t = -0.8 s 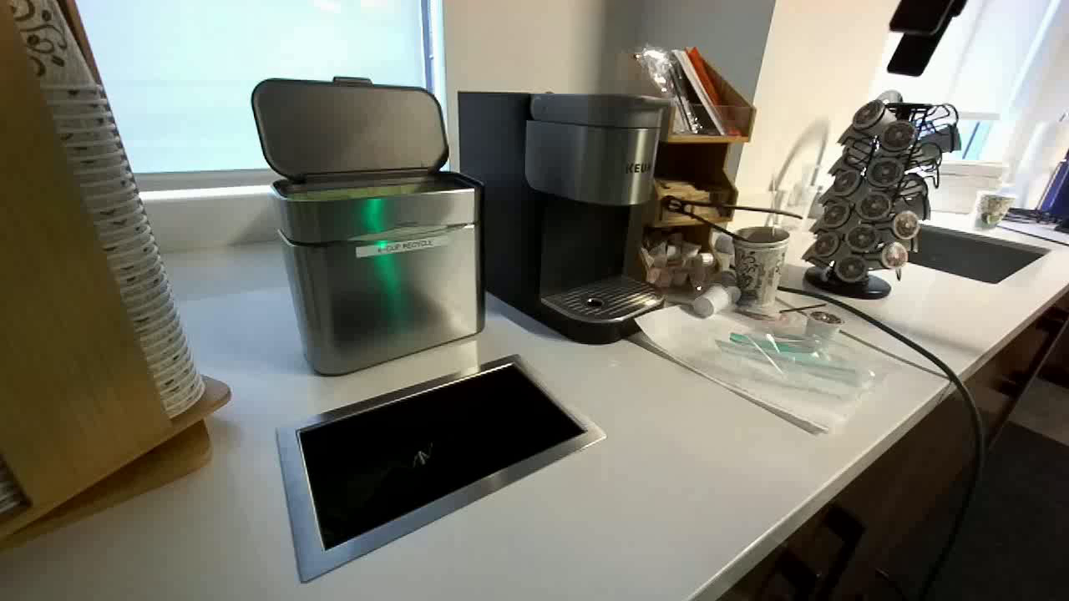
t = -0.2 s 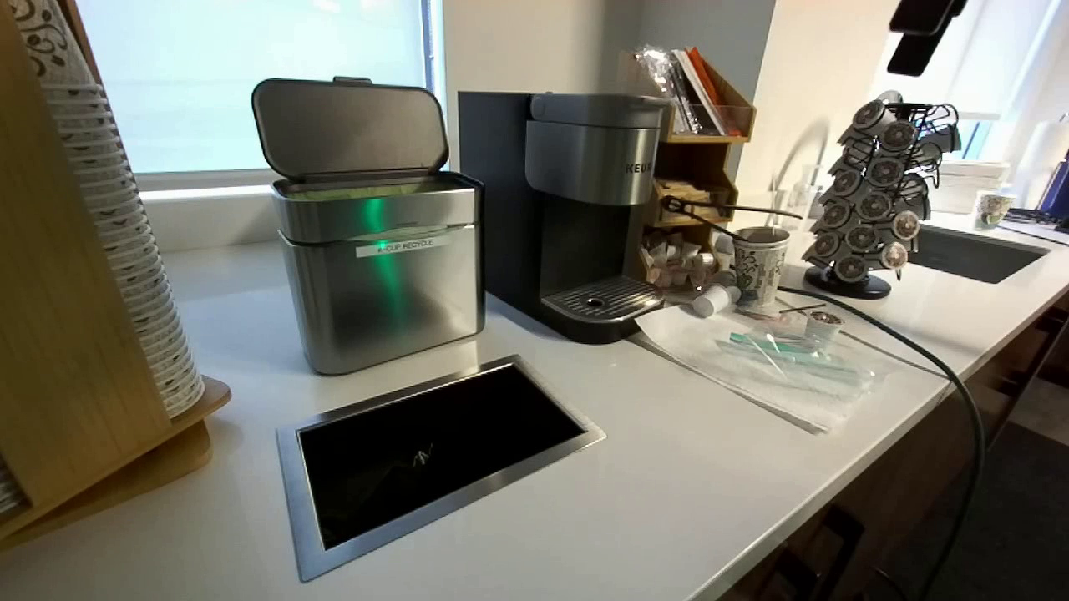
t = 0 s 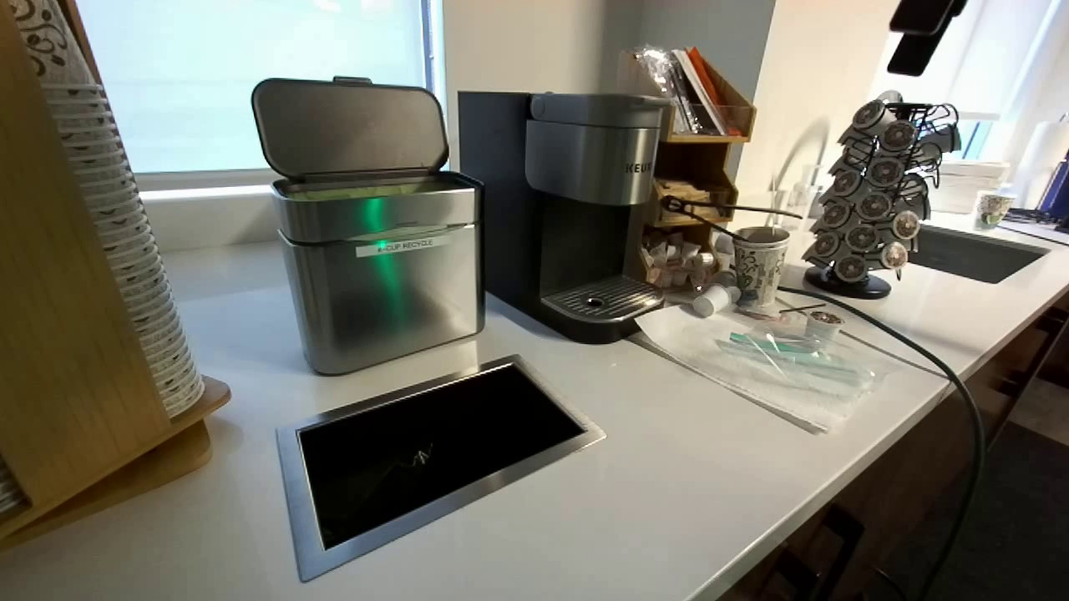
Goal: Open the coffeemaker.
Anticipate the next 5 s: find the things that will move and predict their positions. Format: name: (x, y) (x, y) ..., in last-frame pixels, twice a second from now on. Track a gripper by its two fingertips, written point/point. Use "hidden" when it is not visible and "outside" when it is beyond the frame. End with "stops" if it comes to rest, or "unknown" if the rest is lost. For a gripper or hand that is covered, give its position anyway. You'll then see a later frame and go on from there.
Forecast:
gray coffeemaker lid: (596, 110) (596, 110) (596, 110) (596, 110) (596, 110) (596, 110) (596, 110) (596, 109) (596, 100) (584, 76) (570, 60)
gripper: (903, 73)/(911, 36) (837, 69)/(795, 32) (803, 81)/(742, 43) (777, 91)/(705, 45) (739, 109)/(676, 56) (720, 109)/(667, 50) (667, 131)/(633, 63) (659, 123)/(630, 52) (648, 103)/(619, 28) (644, 2)/outside outside

